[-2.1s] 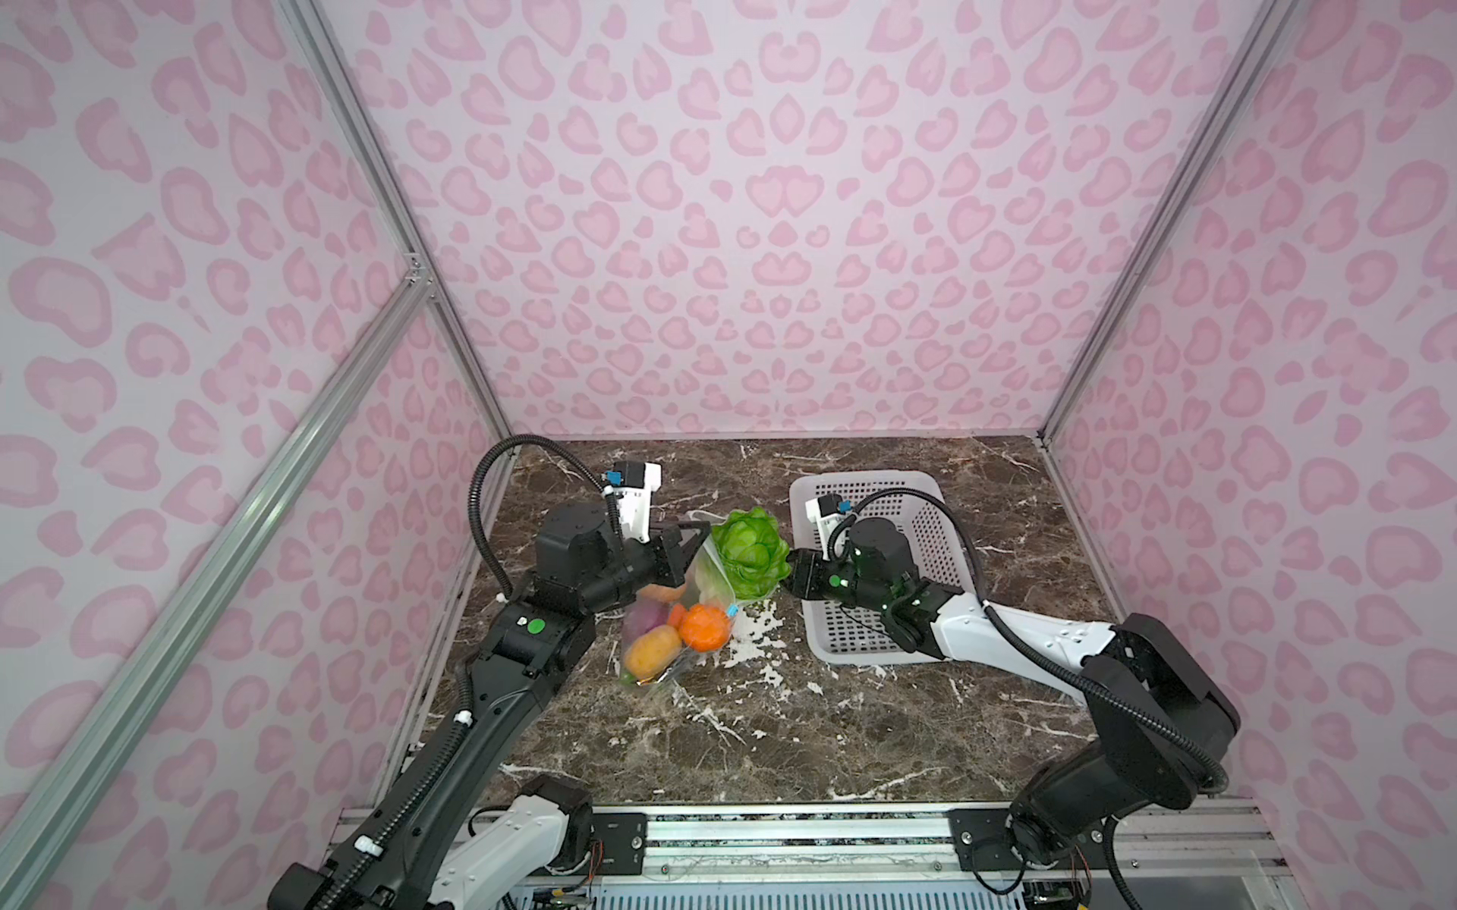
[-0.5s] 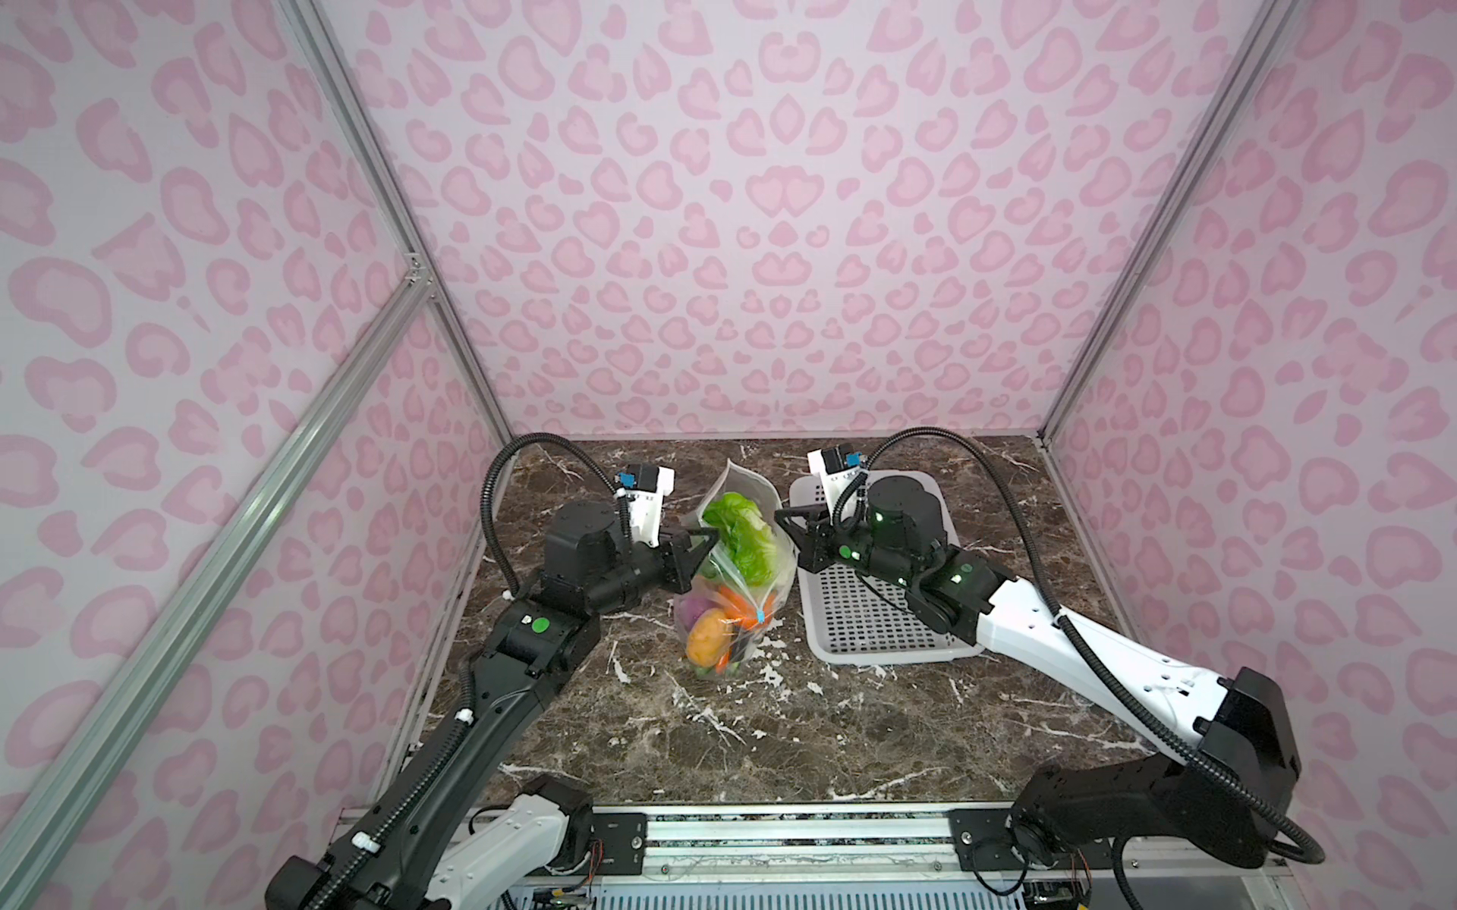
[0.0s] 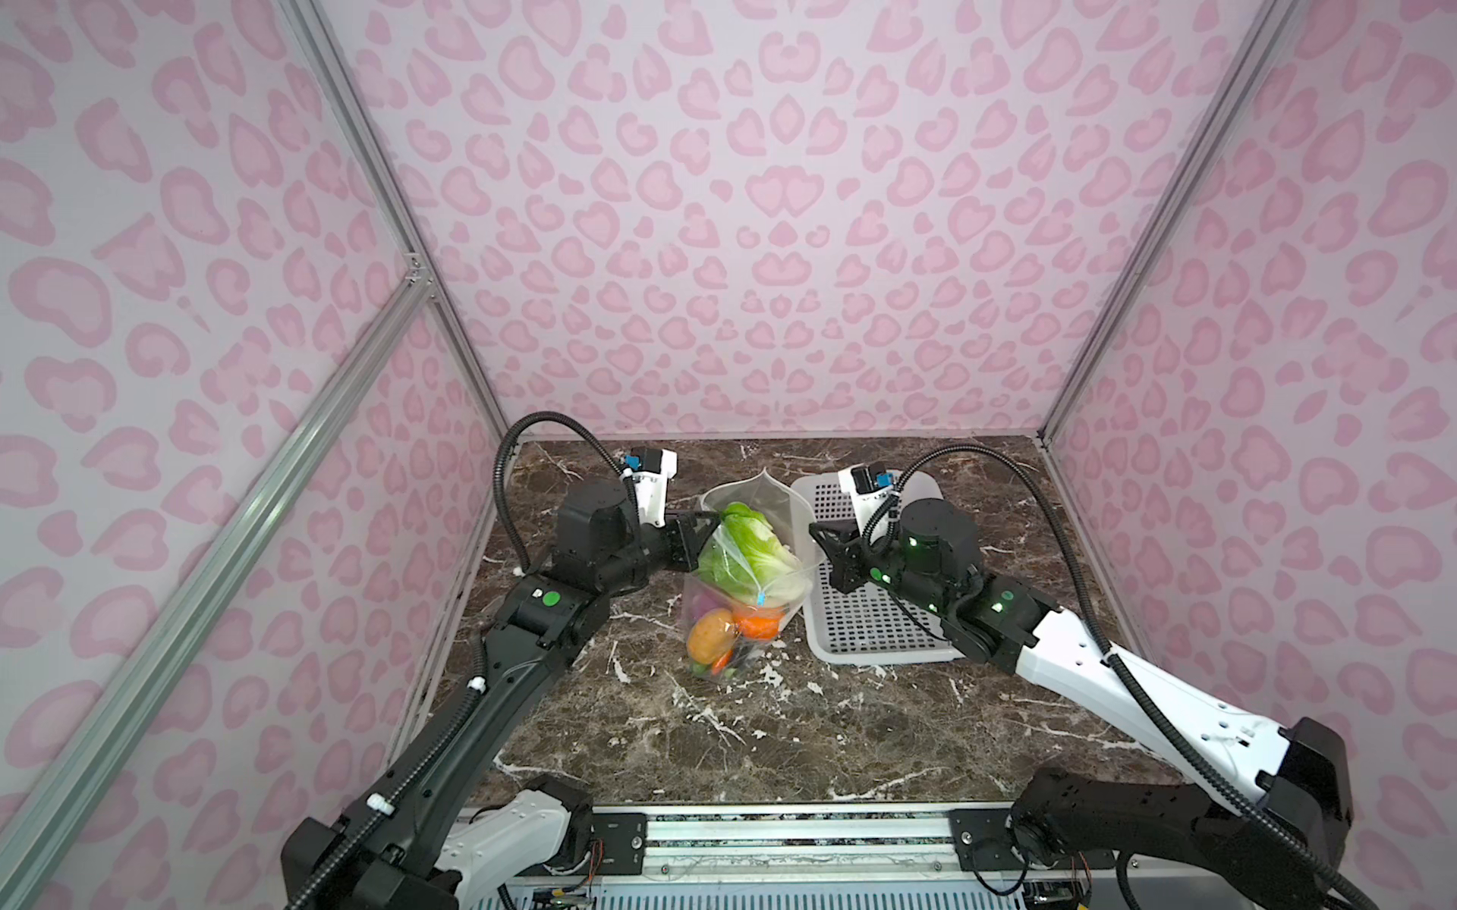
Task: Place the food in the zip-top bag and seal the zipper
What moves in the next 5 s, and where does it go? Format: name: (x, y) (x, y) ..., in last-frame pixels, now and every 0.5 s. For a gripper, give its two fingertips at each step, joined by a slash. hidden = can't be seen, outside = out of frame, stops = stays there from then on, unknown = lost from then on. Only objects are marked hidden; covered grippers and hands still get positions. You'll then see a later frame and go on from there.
clear zip-top bag: (747, 571) (806, 576) (799, 576) (797, 576) (797, 576) (785, 574) (768, 579) (766, 583) stops
green and white cabbage: (751, 557) (806, 569) (804, 569) (797, 572) (795, 573) (785, 572) (780, 576) (785, 581) (791, 582) stops
white perforated basket: (881, 566) (915, 566) stops
orange pepper: (758, 619) (813, 630) (813, 630) (813, 630) (813, 630) (798, 632) (774, 638) (763, 635) (759, 625) (757, 634) (759, 639)
yellow-brown potato: (713, 635) (763, 639) (763, 637) (763, 639) (763, 639) (750, 638) (729, 633) (725, 620) stops
purple onion: (703, 605) (756, 607) (756, 607) (754, 613) (754, 614) (745, 612) (732, 608) hidden hidden hidden hidden
orange carrot: (726, 651) (774, 655) (774, 655) (772, 659) (772, 660) (762, 658) (739, 659) (731, 648) stops
dark eggplant: (738, 653) (785, 660) (785, 660) (785, 660) (785, 660) (776, 660) (752, 667) (738, 661) (736, 643) (734, 650) (736, 655)
robot's left gripper: (719, 518)/(720, 518) (783, 516)/(783, 516) (781, 510)/(781, 510) (779, 514)/(780, 515) (784, 518)/(785, 519) (753, 501)/(799, 515) (693, 493)/(736, 510) (732, 517)/(760, 538) (760, 513)/(774, 525) (753, 506)/(783, 530) (771, 522)/(788, 537)
robot's right gripper: (811, 526)/(812, 526) (906, 536)/(907, 535) (848, 545)/(871, 530) (820, 596)/(842, 550) (831, 592)/(839, 568) (816, 574)/(817, 573) (782, 524)/(783, 523) (775, 523)/(777, 522) (776, 524)/(777, 523) (781, 529)/(781, 528) (787, 536)/(788, 535)

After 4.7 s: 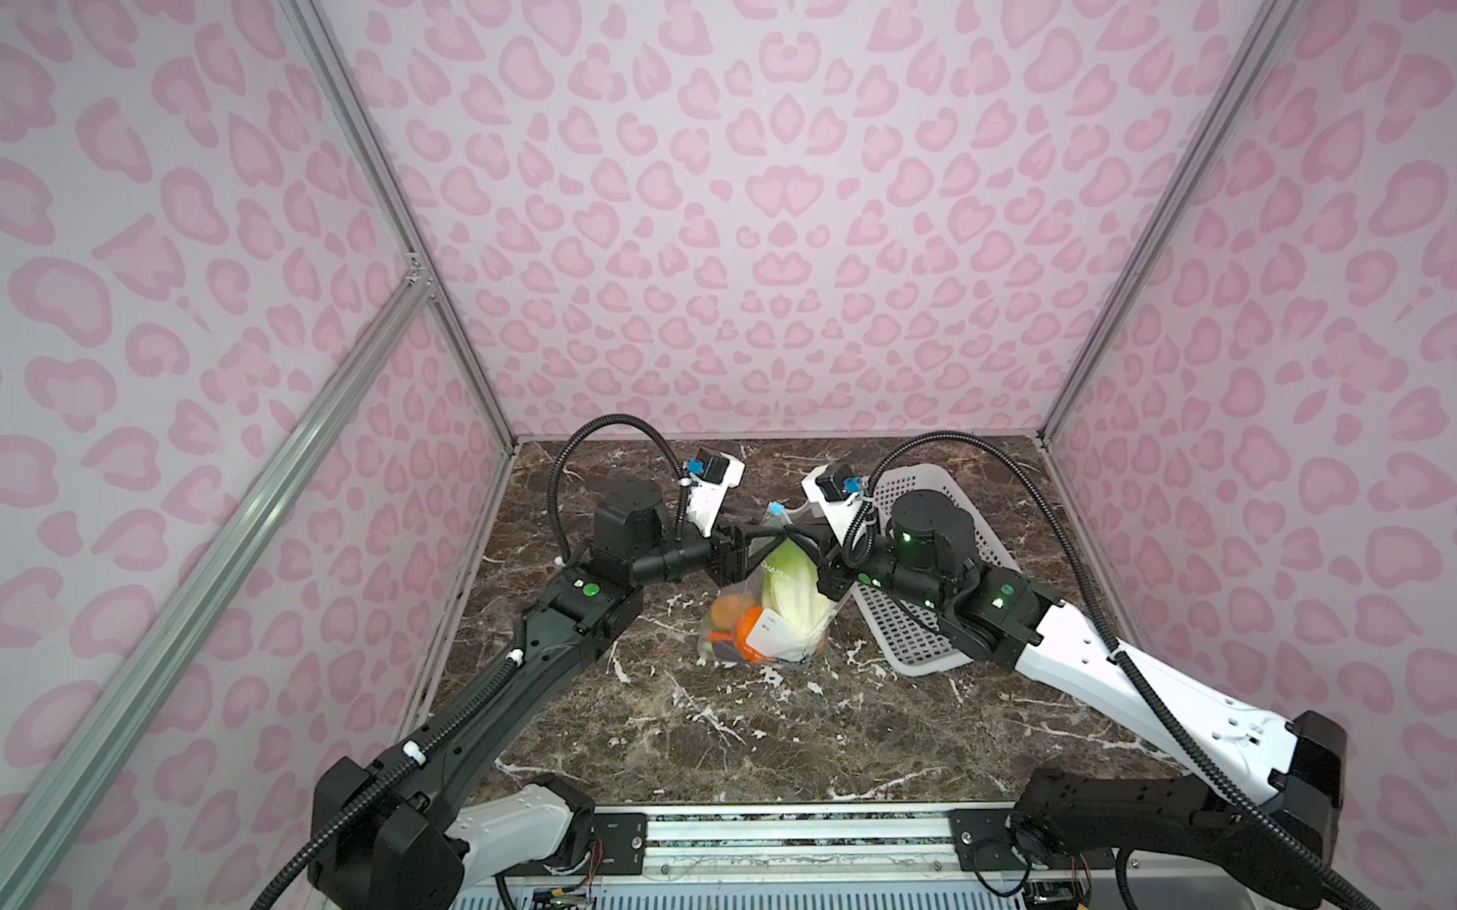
robot's left gripper: (764, 516)/(785, 533) (779, 529)/(785, 534) (777, 526)/(787, 536) (783, 533)/(784, 533) (777, 531)/(777, 532) (771, 548)/(772, 548) (769, 549)/(769, 549) (767, 548)/(768, 549) (767, 549)/(768, 550) (760, 548)/(761, 549) (742, 545)/(742, 546)
robot's right gripper: (784, 529)/(785, 529) (790, 538)/(791, 537) (794, 537)/(795, 536) (794, 537)/(795, 536) (808, 532)/(829, 503) (772, 532)/(778, 504) (763, 550)/(764, 529) (761, 550)/(761, 540) stops

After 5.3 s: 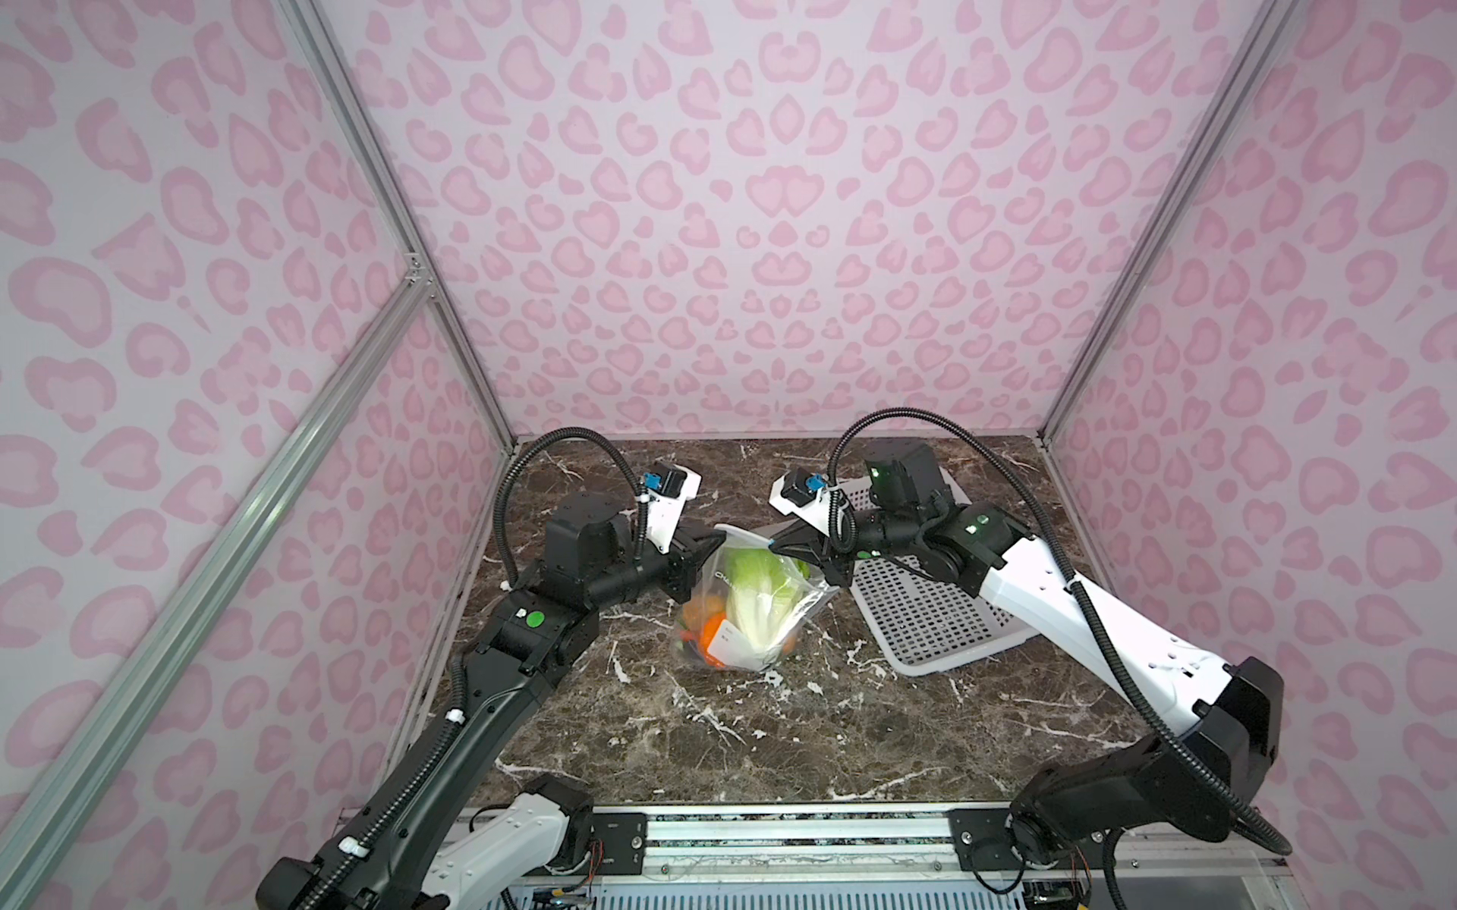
clear zip-top bag: (751, 598) (742, 585) (742, 582) (742, 582) (742, 582) (738, 582) (738, 582) (731, 597) (718, 619) (706, 619) (701, 596)
green and white cabbage: (763, 596) (744, 589) (740, 587) (740, 587) (742, 587) (733, 585) (733, 585) (726, 604) (717, 624) (712, 617) (706, 589)
orange pepper: (719, 639) (694, 621) (690, 619) (690, 619) (690, 619) (685, 610) (685, 610) (686, 619) (680, 655) (671, 663) (669, 617)
yellow-brown potato: (701, 617) (701, 598) (699, 596) (699, 596) (699, 596) (690, 589) (690, 589) (692, 597) (677, 636) (657, 665) (653, 646)
orange carrot: (703, 637) hidden hidden hidden hidden hidden hidden hidden hidden (686, 710) (678, 671)
dark eggplant: (708, 653) hidden hidden hidden hidden hidden hidden hidden hidden (679, 694) (676, 651)
robot's left gripper: (722, 532)/(723, 533) (687, 513)/(688, 513) (680, 509)/(680, 509) (679, 509)/(680, 509) (680, 509)/(681, 509) (696, 509)/(697, 509) (700, 510)/(700, 510) (625, 487)/(681, 491) (520, 508)/(572, 480) stops
robot's right gripper: (774, 546)/(775, 544) (793, 555)/(794, 552) (823, 568)/(824, 565) (842, 578)/(843, 576) (846, 578)/(848, 575) (806, 555)/(834, 517) (725, 557)/(739, 531) (716, 540)/(716, 540) (696, 597)/(696, 596) (692, 533)/(692, 533) (683, 517)/(708, 496)

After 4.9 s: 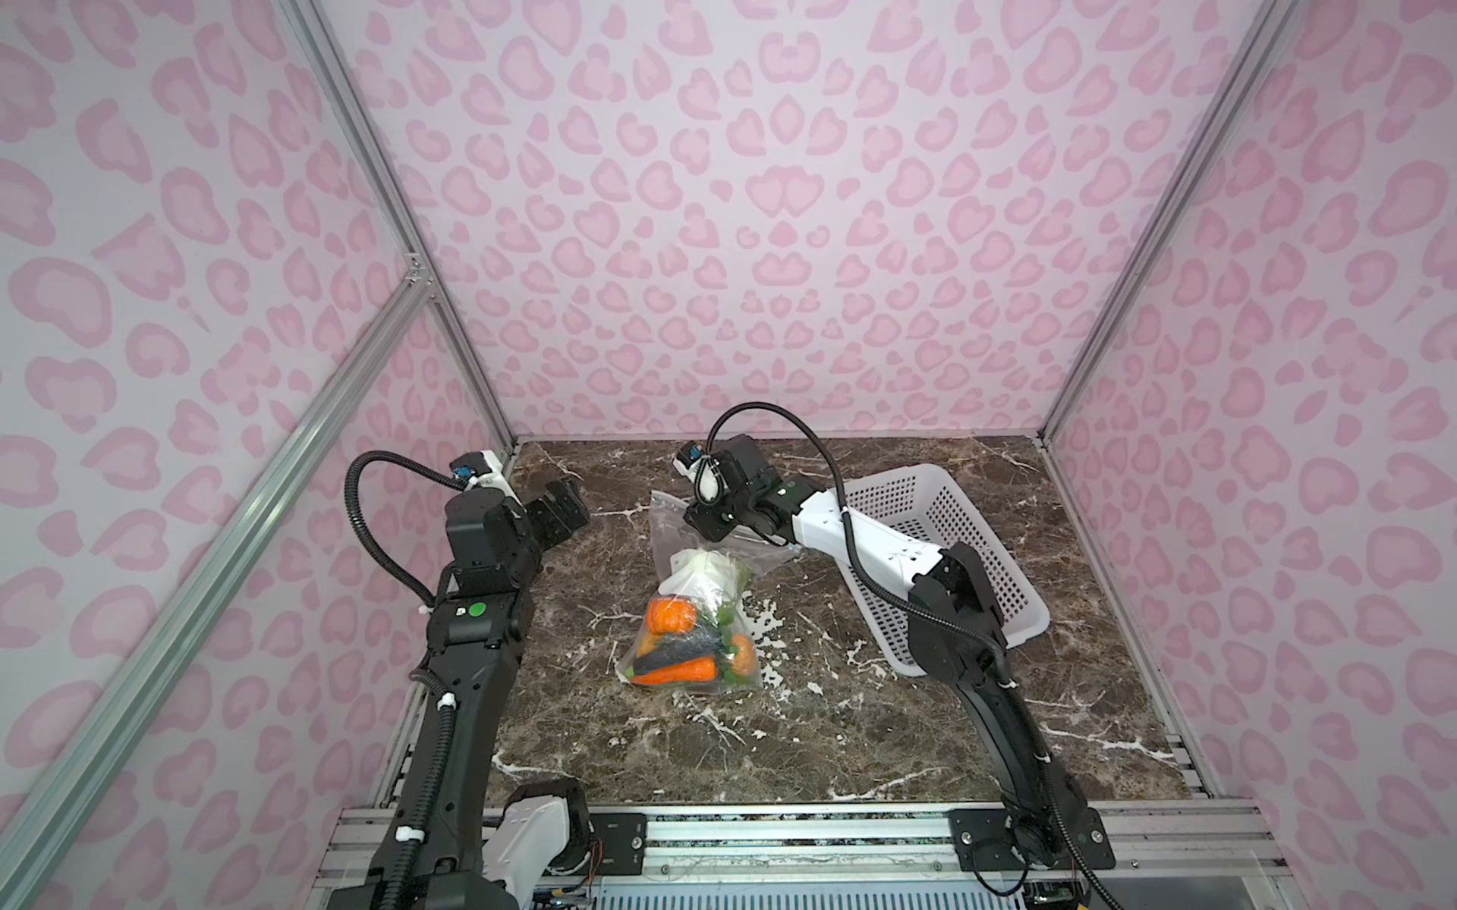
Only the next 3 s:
white perforated basket: (924, 569) (924, 569) (924, 569) (924, 569) (949, 564) stops
robot's left gripper: (518, 507)/(570, 479) (535, 507)/(587, 481) (559, 547)/(612, 527) (527, 590)/(580, 563) (539, 574)/(597, 559) (546, 565)/(602, 553) (548, 563)/(604, 552)
robot's right gripper: (684, 518)/(703, 502) (789, 514)/(823, 492) (908, 573)/(945, 556) (931, 553)/(970, 546) (946, 553)/(1001, 551) (958, 554)/(1015, 558) (959, 552)/(1016, 557)

